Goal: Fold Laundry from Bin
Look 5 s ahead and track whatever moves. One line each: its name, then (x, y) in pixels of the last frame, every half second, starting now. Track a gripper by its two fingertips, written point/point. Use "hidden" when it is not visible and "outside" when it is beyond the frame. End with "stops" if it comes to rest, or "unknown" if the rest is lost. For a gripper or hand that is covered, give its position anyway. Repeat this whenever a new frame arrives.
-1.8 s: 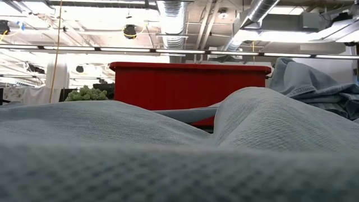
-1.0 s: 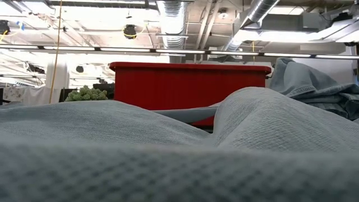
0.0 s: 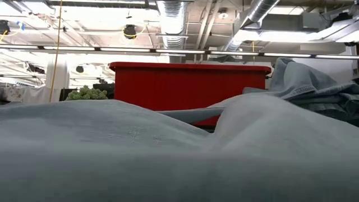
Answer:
robot's left gripper: outside outside (30, 37)/(35, 16) (44, 108)/(59, 108) (10, 124)/(27, 130) (1, 124)/(17, 131) (1, 124)/(17, 131) (24, 100)/(39, 106) (100, 31)/(111, 16) (78, 96)/(87, 82) (49, 126)/(54, 116)
robot's right gripper: outside outside (352, 84)/(341, 86) (298, 86)/(295, 87) (310, 87)/(306, 90) outside outside outside outside (327, 119)/(316, 121) (342, 161)/(328, 159)

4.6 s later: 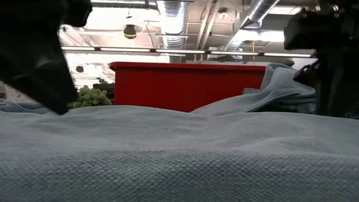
robot's left gripper: (67, 109)/(74, 97) (43, 129)/(48, 118) outside outside outside (78, 76)/(83, 50) (94, 94)/(105, 81) (92, 98)/(106, 84) (102, 97)/(119, 84) (94, 116)/(112, 105) (91, 118)/(109, 107)
robot's right gripper: (327, 124)/(316, 125) (337, 167)/(326, 163) (328, 156)/(322, 153) (322, 138)/(314, 137) (290, 76)/(287, 81) (253, 100)/(248, 106) (169, 92)/(167, 99) (141, 64)/(138, 72) (133, 96)/(132, 99) (148, 135)/(145, 137) (159, 137)/(155, 139)

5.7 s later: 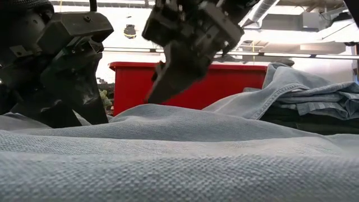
robot's left gripper: (82, 135)/(101, 125) (81, 136)/(100, 126) (81, 136)/(99, 126) (80, 136)/(97, 128) (79, 137)/(98, 127) (82, 136)/(100, 126) (82, 135)/(101, 126) (82, 136)/(101, 127) (70, 141)/(86, 136) (62, 142)/(76, 140) (93, 93)/(108, 83)
robot's right gripper: (144, 105)/(142, 108) (140, 101)/(138, 103) (140, 121)/(137, 123) (142, 125)/(140, 127) (154, 142)/(153, 142) (135, 111)/(134, 112) (137, 151)/(136, 150) (147, 134)/(147, 134) (192, 106)/(191, 107) (258, 168)/(256, 168) (240, 142)/(239, 142)

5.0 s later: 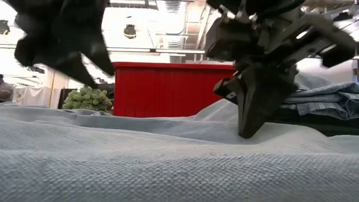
robot's left gripper: (97, 86)/(111, 75) (121, 11)/outside (118, 19)/(125, 11) (122, 55)/(126, 49) (104, 71)/(107, 64) (101, 67)/(101, 57) (86, 91)/(86, 83) (78, 106)/(76, 105) (77, 116)/(75, 116) (67, 131)/(66, 132) (70, 129)/(70, 129)
robot's right gripper: (239, 141)/(238, 141) (249, 46)/(247, 49) (277, 54)/(276, 55) (284, 68)/(283, 65) (286, 70)/(283, 68) (286, 68)/(281, 67) (285, 71)/(279, 70) (284, 72)/(278, 71) (284, 72)/(278, 71) (285, 72)/(279, 71) (284, 81)/(280, 81)

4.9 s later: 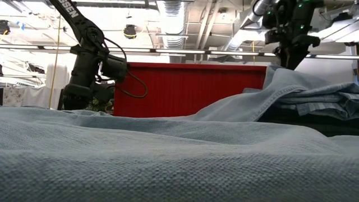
light blue jeans: (178, 148) (178, 145) (177, 134) (176, 113) (177, 105) (178, 100) (179, 101) (176, 100) (178, 101) (179, 98) (179, 98)
robot's left gripper: (70, 129)/(70, 129) (75, 121)/(75, 121) (84, 91)/(84, 91) (83, 55)/(83, 55) (76, 37)/(76, 37) (73, 27)/(73, 27) (71, 27)/(71, 27) (70, 26)/(70, 26) (67, 20)/(67, 20) (65, 21)/(65, 21) (65, 22)/(65, 22)
robot's right gripper: (284, 79)/(279, 80) (284, 74)/(284, 74) (286, 57)/(286, 57) (304, 37)/(303, 37) (294, 12)/(294, 12) outside outside outside outside outside outside

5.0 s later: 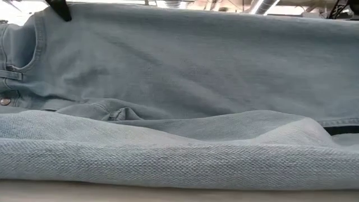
light blue jeans: (179, 98) (179, 95) (179, 98) (179, 101) (179, 105) (179, 120) (179, 121) (179, 130) (179, 139) (179, 136) (179, 128)
robot's left gripper: (66, 22)/(66, 22) (21, 8)/(21, 8) outside outside outside outside outside outside outside outside outside

